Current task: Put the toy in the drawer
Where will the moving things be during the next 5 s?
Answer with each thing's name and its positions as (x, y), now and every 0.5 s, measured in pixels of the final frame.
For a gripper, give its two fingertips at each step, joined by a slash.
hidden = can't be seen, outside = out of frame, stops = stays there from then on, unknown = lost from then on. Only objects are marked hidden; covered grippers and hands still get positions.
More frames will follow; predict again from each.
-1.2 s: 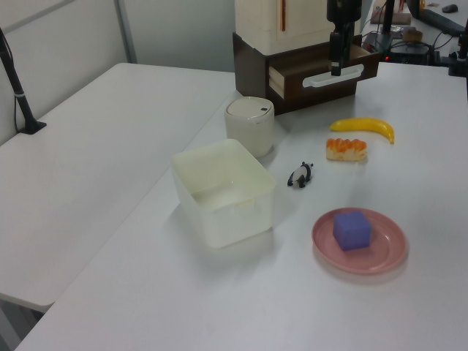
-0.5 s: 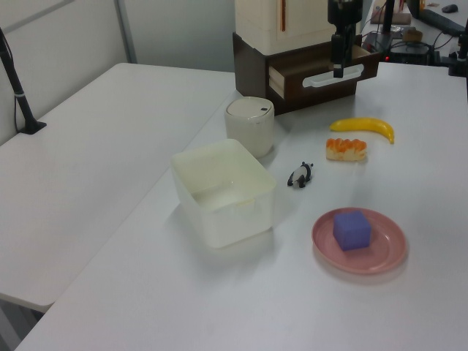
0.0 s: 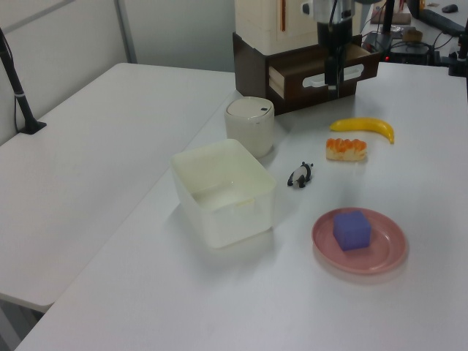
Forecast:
black and white toy panda: (301, 175) (301, 175) (301, 175) (301, 175) (300, 175) (298, 174) (298, 174) (298, 174) (297, 152) (304, 92) (314, 59)
gripper: (339, 81)/(333, 97) (324, 103)/(330, 118) (303, 136)/(313, 155) (300, 158)/(310, 173) (302, 164)/(307, 172) (302, 155)/(306, 161) (300, 153)/(312, 170) (301, 166)/(308, 176) (299, 157)/(305, 166) (305, 89)/(309, 98) (324, 48)/(325, 57)

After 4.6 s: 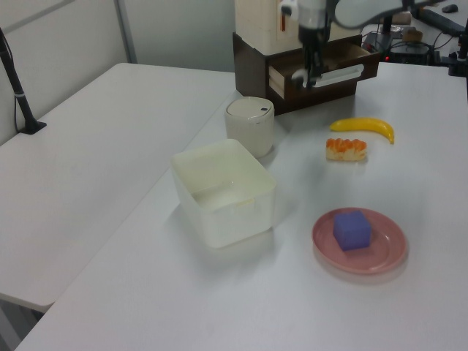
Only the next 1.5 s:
black and white toy panda: (306, 76) (316, 55) (319, 55) (309, 61)
gripper: (309, 76)/(311, 84) (324, 45)/(325, 53) (327, 50)/(326, 58) (327, 46)/(326, 62)

